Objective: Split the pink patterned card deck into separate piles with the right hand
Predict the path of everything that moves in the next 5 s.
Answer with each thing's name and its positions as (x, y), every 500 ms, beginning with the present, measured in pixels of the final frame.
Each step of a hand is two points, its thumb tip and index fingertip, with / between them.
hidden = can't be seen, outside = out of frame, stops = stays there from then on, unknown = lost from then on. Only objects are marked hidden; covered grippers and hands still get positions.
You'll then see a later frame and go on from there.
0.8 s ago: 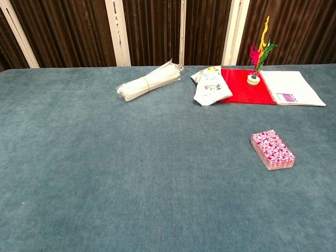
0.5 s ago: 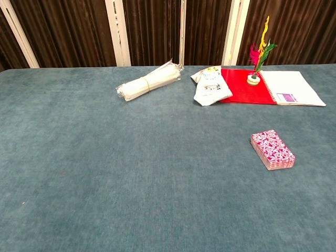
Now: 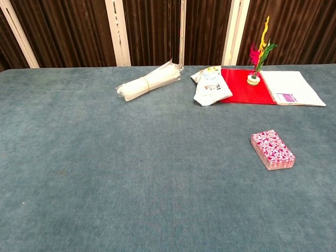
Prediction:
pink patterned card pile: (273, 149) (273, 149) (273, 149) (273, 149) (273, 149) (273, 151) (277, 141) (286, 136) (293, 139) stops
thin pink patterned card pile: (273, 146) (273, 146) (273, 146) (273, 146) (273, 146) (273, 150) (278, 140) (287, 135) (294, 137) (293, 139) (290, 138)
right robot hand: outside outside (286, 149)/(261, 97) (278, 163)/(253, 116) (284, 170)/(258, 127) (281, 169)/(262, 134) (285, 158)/(268, 125) (294, 153)/(279, 121) (303, 154)/(286, 119) (306, 156)/(288, 117) (302, 152)/(289, 123)

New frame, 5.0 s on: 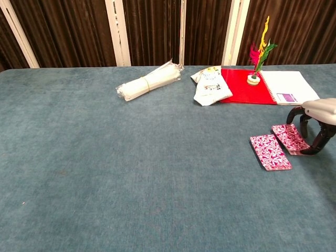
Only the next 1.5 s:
thin pink patterned card pile: (290, 138) (277, 122) (246, 141) (221, 156)
right robot hand: (302, 152)/(289, 123) (289, 137)/(275, 107) (262, 152)/(241, 111) (240, 164)/(214, 115)

